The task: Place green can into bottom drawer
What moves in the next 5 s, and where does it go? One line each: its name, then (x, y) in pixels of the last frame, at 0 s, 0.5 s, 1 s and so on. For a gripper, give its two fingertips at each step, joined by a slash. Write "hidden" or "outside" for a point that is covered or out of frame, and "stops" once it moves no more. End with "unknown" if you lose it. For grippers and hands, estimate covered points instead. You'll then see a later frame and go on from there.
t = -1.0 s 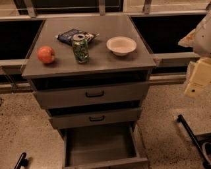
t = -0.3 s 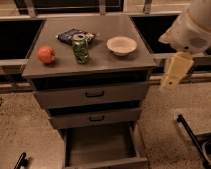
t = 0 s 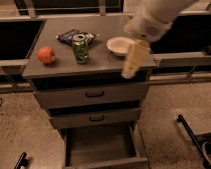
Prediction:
green can: (80, 49) (80, 49) (80, 49) (80, 49) (81, 49) (81, 49) (81, 48) (81, 48) (80, 50) (70, 59) (65, 72)
robot gripper: (126, 76)/(126, 66) (107, 72)/(107, 62) (105, 72)/(105, 62) (87, 64)/(87, 55) (77, 58)/(79, 48) (71, 54)/(77, 41) (70, 51)/(76, 37) (71, 48)/(77, 36) (72, 50)/(78, 37) (62, 63)/(64, 44) (58, 80)/(54, 58)

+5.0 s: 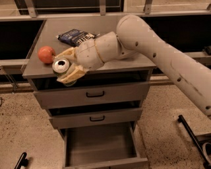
green can: (65, 72) (73, 70) (77, 75) (78, 85) (86, 103) (94, 107) (97, 109) (102, 121) (104, 123) (107, 132) (96, 140)
robot gripper: (58, 80)/(54, 58) (66, 79)/(66, 59) (72, 86)/(70, 66) (76, 97)/(71, 77) (84, 115)/(79, 95) (91, 119)/(89, 99) (93, 119)/(92, 100) (97, 130)/(98, 113) (98, 132)/(100, 116) (101, 131)/(103, 115) (104, 136)/(105, 124)

